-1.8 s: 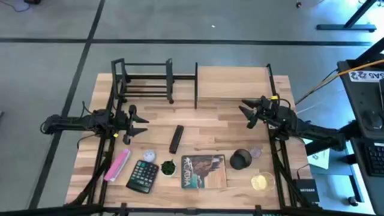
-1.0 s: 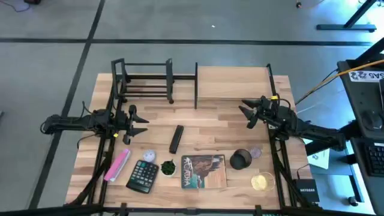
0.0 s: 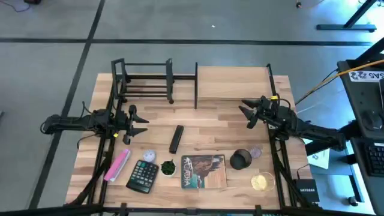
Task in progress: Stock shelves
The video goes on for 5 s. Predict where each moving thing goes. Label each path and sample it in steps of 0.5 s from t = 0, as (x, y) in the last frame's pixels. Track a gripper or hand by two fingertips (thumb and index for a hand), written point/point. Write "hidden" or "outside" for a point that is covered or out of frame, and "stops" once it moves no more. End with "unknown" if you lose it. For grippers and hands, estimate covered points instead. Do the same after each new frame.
left gripper: (149, 122)/(148, 129) (149, 120)/(148, 127) (149, 119)/(148, 126) (145, 111)/(144, 118) (148, 112)/(146, 118) (157, 122)/(154, 129) (165, 132)/(163, 140) (163, 146)/(162, 153) (159, 150)/(157, 158) (154, 151)/(151, 160) (150, 152)/(146, 162)

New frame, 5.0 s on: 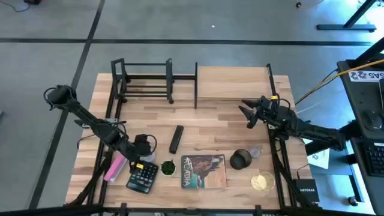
small potted succulent: (169, 168) (169, 168) (169, 168) (169, 169) (174, 169) (177, 171) (179, 172) (182, 172) (185, 171) (188, 170) (190, 169)
Acadia book: (203, 172) (203, 172) (203, 172) (203, 172) (205, 172) (207, 172) (208, 172) (212, 172) (215, 172) (219, 172) (220, 172)
black mesh pen cup: (241, 159) (241, 159) (241, 159) (241, 159) (241, 159) (241, 159) (241, 159) (243, 159) (246, 159) (250, 159) (250, 159)
left gripper: (150, 152)/(146, 162) (152, 152)/(146, 163) (160, 158)/(154, 169) (166, 161)/(164, 176) (170, 162)/(169, 176) (173, 163)/(172, 178) (176, 164)/(174, 179) (179, 164)/(178, 179) (182, 163)/(183, 179) (185, 163)/(187, 178) (187, 161)/(188, 177)

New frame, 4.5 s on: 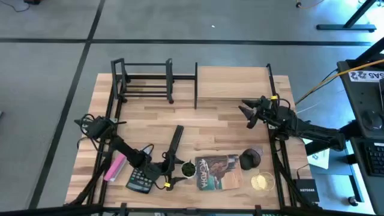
small potted succulent: (188, 170) (190, 169) (191, 168) (193, 167) (195, 166) (196, 167) (198, 168) (198, 167) (199, 163) (200, 153) (201, 142)
Acadia book: (219, 172) (220, 172) (220, 172) (222, 172) (226, 173) stops
black mesh pen cup: (250, 159) (250, 159) (251, 159) (253, 160) (259, 163) (259, 163) (259, 163) stops
left gripper: (185, 163)/(187, 178) (187, 161)/(188, 177) (188, 160)/(190, 176) (190, 159)/(192, 175) (193, 159)/(194, 175) (193, 160)/(194, 176) (196, 161)/(196, 177) (196, 160)/(197, 176) (197, 155)/(199, 172) (197, 144)/(201, 162) (198, 133)/(202, 152)

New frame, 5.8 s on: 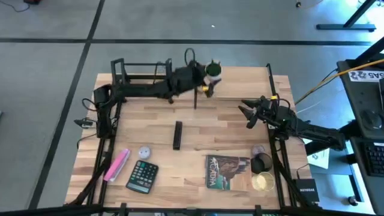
left gripper: (212, 68)/(221, 80) (215, 69)/(222, 80) (215, 68)/(220, 78) (214, 69)/(220, 79) (214, 69)/(218, 79) (213, 68)/(216, 78) (212, 68)/(215, 78) (211, 69)/(214, 79) (212, 70)/(215, 83) (213, 71)/(215, 84) (214, 73)/(216, 86)
human hand: outside (197, 214)/(195, 208) (194, 210)/(190, 206) (194, 210)/(190, 205) (192, 211)/(188, 203) (189, 212)/(186, 201) (188, 213)/(183, 201) (187, 212)/(182, 201) (186, 211)/(183, 198) (188, 211)/(184, 200) (190, 213)/(187, 205)

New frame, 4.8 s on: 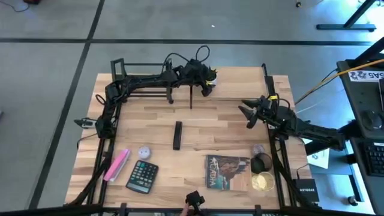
human hand: (190, 212)/(187, 203) (190, 214)/(188, 207) (187, 214)/(184, 203) (187, 209)/(181, 200) (188, 211)/(184, 203) (188, 212)/(186, 204) (188, 212)/(186, 202) (188, 210)/(184, 201) (187, 209)/(183, 199) (184, 211)/(181, 200) (183, 212)/(179, 202)

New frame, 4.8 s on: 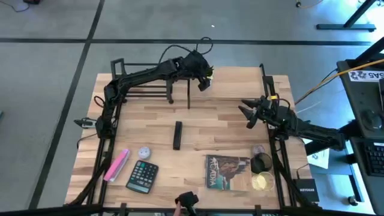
left gripper: (212, 69)/(209, 83) (212, 70)/(208, 90) (211, 70)/(206, 98) (177, 107)/(184, 121) (164, 113)/(177, 123) (166, 125)/(176, 140) (166, 130)/(175, 144) (164, 137)/(173, 151) (162, 143)/(171, 157) stops
right gripper: (241, 100)/(238, 106) (241, 100)/(238, 106) (241, 100)/(238, 106) (241, 100)/(238, 106) (241, 100)/(238, 106) (241, 103)/(240, 109) (238, 119)/(241, 128) (225, 146)/(230, 155) (220, 168)/(228, 172) (229, 170)/(238, 170) (228, 170)/(237, 170)

